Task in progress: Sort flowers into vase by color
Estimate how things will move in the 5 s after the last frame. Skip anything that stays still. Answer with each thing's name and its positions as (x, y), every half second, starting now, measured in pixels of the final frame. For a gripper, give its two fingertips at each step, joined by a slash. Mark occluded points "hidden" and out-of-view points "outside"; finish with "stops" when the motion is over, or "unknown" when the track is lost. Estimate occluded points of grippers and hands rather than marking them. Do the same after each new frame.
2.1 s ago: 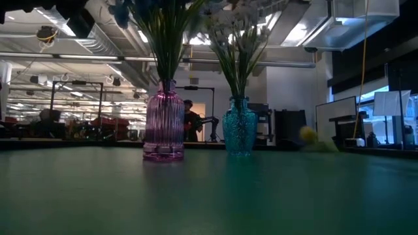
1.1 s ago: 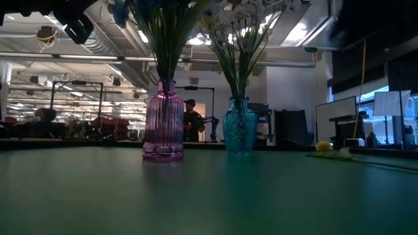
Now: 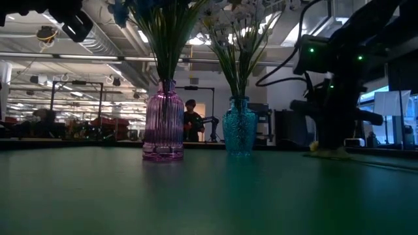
yellow flower with green stem: (342, 156) (308, 75) (295, 8) hidden hidden (233, 41) (235, 45) (236, 50) stops
robot's left gripper: outside outside outside outside outside outside outside outside (101, 17)/(90, 5) (93, 24)/(80, 13) (96, 30)/(84, 21)
robot's right gripper: (317, 148)/(322, 149) (293, 96)/(293, 96) outside outside outside (247, 26)/(253, 28) (264, 13)/(273, 25) (318, 41)/(309, 60) (275, 24)/(272, 29) (323, 37)/(323, 38) (329, 59)/(329, 59)

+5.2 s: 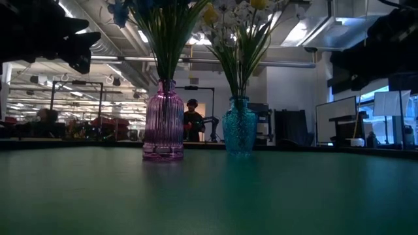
robot's left gripper: (98, 34)/(87, 24) (104, 36)/(96, 25) stops
robot's right gripper: (329, 62)/(329, 62) (324, 66)/(323, 67) stops

